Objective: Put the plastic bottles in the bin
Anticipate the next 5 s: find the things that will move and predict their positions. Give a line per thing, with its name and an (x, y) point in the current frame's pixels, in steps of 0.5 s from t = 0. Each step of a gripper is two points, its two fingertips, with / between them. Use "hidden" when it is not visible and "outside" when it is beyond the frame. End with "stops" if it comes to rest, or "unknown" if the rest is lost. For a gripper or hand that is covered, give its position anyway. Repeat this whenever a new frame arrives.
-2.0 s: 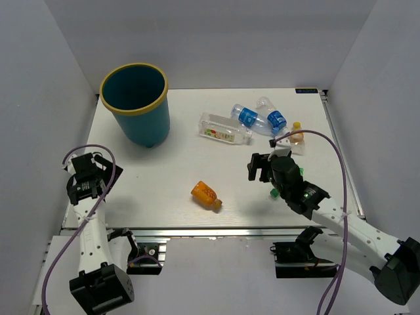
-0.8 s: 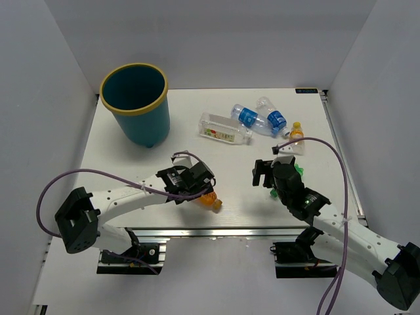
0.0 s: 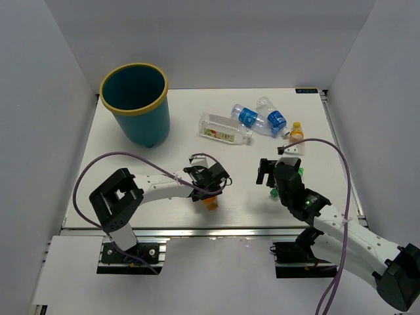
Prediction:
orange bottle: (207, 194) (187, 122) (140, 79) hidden hidden hidden hidden hidden hidden hidden hidden
large clear bottle with fruit label: (224, 129) (224, 129) (224, 129) (224, 129) (224, 129) (224, 129) (223, 129) (216, 118) (179, 65) (138, 86) (128, 102)
robot's left gripper: (201, 195)/(216, 191) (179, 124)/(195, 116) (119, 75)/(135, 62) (115, 66)/(135, 53) (114, 135)/(131, 119) (118, 167)/(134, 151) (111, 170)/(128, 154) (103, 171)/(120, 154) (103, 173)/(120, 155) (106, 173)/(124, 157) (107, 174)/(124, 157)
robot's right gripper: (260, 168)/(281, 168) (261, 169)/(283, 170) (251, 173)/(271, 169) (229, 150)/(243, 136) (227, 139)/(236, 123) (240, 144)/(248, 128) (240, 146)/(247, 132) (235, 136)/(240, 129) (197, 87)/(205, 79) (162, 103)/(175, 85) (181, 90)/(197, 72)

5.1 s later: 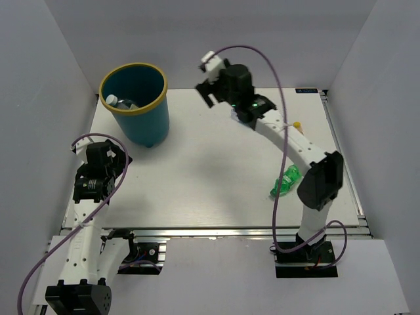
blue-label bottle with blue cap: (253, 121) (253, 121) (250, 122) (238, 115) (178, 79) (179, 107) (180, 123) (179, 119) (141, 66) (133, 93) (133, 105)
robot's left gripper: (107, 174)/(124, 157) (111, 174)/(127, 158) (115, 174)/(131, 158) (115, 173)/(131, 157) (117, 171)/(133, 155) (139, 123)/(152, 115) (160, 114)/(175, 106) (161, 108)/(172, 101) (111, 53)/(125, 39) (86, 68)/(105, 50) (113, 81)/(132, 66)
robot's right gripper: (203, 92)/(220, 77) (248, 121)/(262, 108) (248, 129)/(260, 117) (241, 124)/(248, 115) (178, 84)/(188, 70) (176, 117)/(183, 104) (172, 131)/(177, 117) (177, 139)/(186, 118) (215, 149)/(229, 132) (255, 133)/(274, 126) (272, 118)/(291, 112)

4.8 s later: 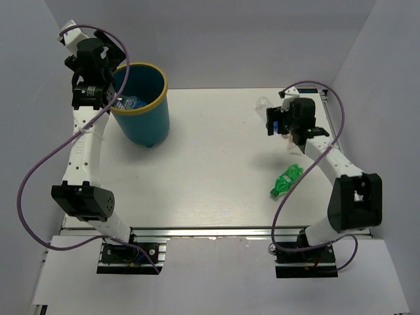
blue-label bottle with white cap: (274, 116) (274, 116) (268, 119) (226, 143) (207, 150) (207, 152) (201, 131) (135, 80) (136, 87) (140, 93) (140, 93)
green bottle: (287, 180) (287, 180) (287, 180) (287, 180) (287, 180) (287, 180) (287, 180) (287, 180) (287, 180) (286, 181) (263, 171)
robot's left gripper: (95, 65)/(114, 48) (160, 116)/(179, 107) (161, 124)/(180, 114) (186, 134)/(205, 127) (188, 141)/(208, 134) (196, 136)/(204, 133) (184, 116)/(196, 111) (103, 65)/(114, 55) (88, 77)/(107, 62) (82, 60)/(102, 42) (168, 103)/(190, 95)
robot's right gripper: (267, 125)/(286, 120) (270, 123)/(286, 116) (265, 131)/(276, 126) (212, 163)/(221, 155) (208, 167)/(217, 159) (206, 170)/(214, 161) (209, 168)/(221, 156) (258, 151)/(277, 154) (282, 172)/(301, 181) (277, 177)/(292, 184) (250, 169)/(261, 169)

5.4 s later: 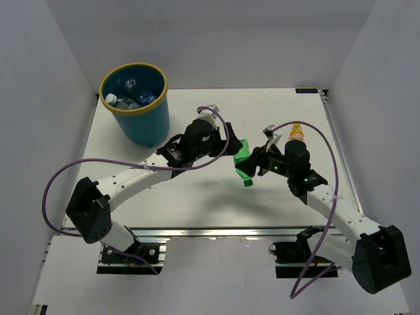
blue-label bottle with white cap: (140, 93) (140, 93) (140, 93) (140, 92) (144, 91) (149, 92) stops
green bottle: (243, 161) (236, 161) (200, 123) (149, 83) (136, 99) hidden hidden hidden hidden hidden hidden
small clear bottle with yellow cap: (297, 139) (297, 139) (297, 139) (297, 139) (297, 139) (297, 139) (294, 138) (260, 140) (230, 147) (222, 141) (180, 103)
robot's left gripper: (222, 145)/(241, 144) (233, 147)/(246, 146) (198, 118)/(213, 113) (102, 61)/(115, 47) (102, 63)/(121, 47) (142, 93)/(162, 83) (176, 125)/(194, 119) (199, 134)/(217, 128) (215, 134)/(231, 129) (215, 133)/(223, 131) (170, 76)/(180, 70)
robot's right gripper: (236, 164)/(244, 159) (232, 165)/(240, 158) (236, 160)/(250, 154) (257, 148)/(275, 148) (275, 140)/(294, 143) (292, 135)/(311, 140) (288, 140)/(303, 144) (251, 146)/(264, 143) (225, 157)/(234, 149) (226, 160)/(237, 150) (231, 160)/(245, 150)

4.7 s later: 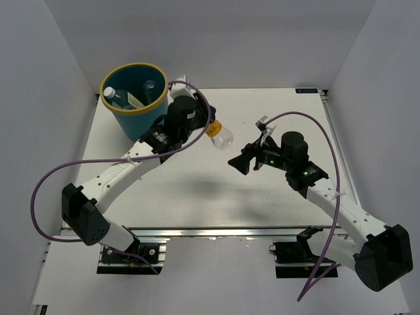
large clear bottle with fruit label: (125, 101) (125, 101) (125, 102) (125, 102) (125, 102) (125, 101) (126, 100) (128, 98) (131, 101) (132, 106) (133, 110)
blue-label bottle with white cap: (150, 91) (149, 92) (146, 92) (144, 91) (144, 91) (145, 90) (146, 89) (149, 89) (149, 90) (147, 94) (143, 98)
small clear bottle with yellow cap: (217, 132) (144, 75) (153, 89) (150, 97) (150, 97) (150, 97) (151, 96) (153, 96) (155, 98) (156, 100) (156, 102)
teal bin with yellow rim: (137, 105) (137, 105) (137, 105) (137, 105) (137, 105) (137, 105) (138, 104) (140, 103) (143, 105) (144, 107) (145, 110)
robot's left gripper: (204, 112)/(213, 108) (116, 59)/(125, 51) (107, 70)/(127, 54) (58, 94)/(71, 73) (72, 116)/(80, 96) (105, 126)/(112, 110) (112, 109)/(116, 93) (110, 98)/(113, 83) (111, 99)/(113, 91) (84, 82)/(87, 72) (62, 68)/(67, 56)
robot's right gripper: (228, 161)/(240, 150) (233, 159)/(248, 150) (236, 158)/(251, 149) (236, 158)/(252, 149) (239, 159)/(255, 151) (239, 159)/(256, 151) (244, 156)/(262, 149) (248, 156)/(266, 149) (248, 156)/(266, 149) (247, 150)/(266, 143) (246, 152)/(264, 144)

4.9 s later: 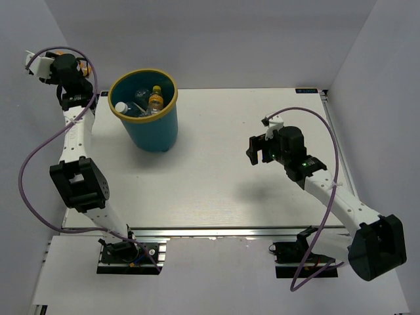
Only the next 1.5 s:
orange bottle: (74, 63) (116, 69) (152, 94) (154, 91)
robot's left gripper: (59, 69)/(63, 57) (105, 55)/(113, 47) (119, 74)/(137, 60) (97, 125)/(111, 105)

